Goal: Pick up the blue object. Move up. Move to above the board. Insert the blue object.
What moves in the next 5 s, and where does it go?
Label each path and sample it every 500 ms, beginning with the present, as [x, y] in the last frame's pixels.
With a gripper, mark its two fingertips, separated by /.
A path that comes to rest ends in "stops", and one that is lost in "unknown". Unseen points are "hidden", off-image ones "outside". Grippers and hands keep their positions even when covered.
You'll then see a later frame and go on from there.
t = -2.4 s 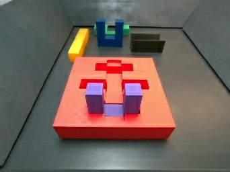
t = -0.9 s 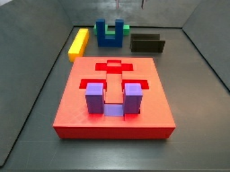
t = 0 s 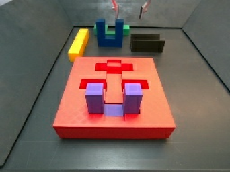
blue U-shaped block: [110, 34] [110, 34] [110, 34] [114, 33] [115, 33] [113, 34] hidden hidden hidden hidden [97, 1]
gripper: [140, 18]/[117, 17] [136, 19]/[114, 17] [135, 24]/[113, 23] [129, 23]/[119, 23] [130, 23]/[120, 23] [128, 24]/[118, 23] [128, 20]/[118, 19] outside outside outside outside

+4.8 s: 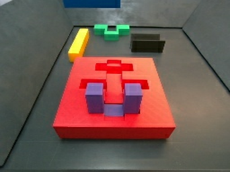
blue U-shaped block: [91, 0] [105, 2] [119, 4] [128, 15] [133, 25] [131, 34] [127, 44] [123, 47] [120, 49] [117, 49] [114, 48]
gripper: outside outside outside outside [160, 3]/[141, 4] [155, 17]/[138, 18] [149, 27]/[133, 27] [143, 32]/[127, 32] [144, 36]/[128, 36] [139, 35]/[123, 36] [136, 34]/[120, 34]

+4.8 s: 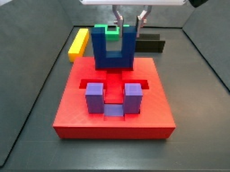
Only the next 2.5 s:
blue U-shaped block: [114, 48] [114, 48] [114, 50] [114, 51] [113, 55] [114, 61]
gripper: [136, 34]/[121, 34] [137, 35]/[121, 34] [136, 37]/[121, 36] [137, 36]/[122, 36] [135, 40]/[120, 39] [135, 49]/[120, 49]

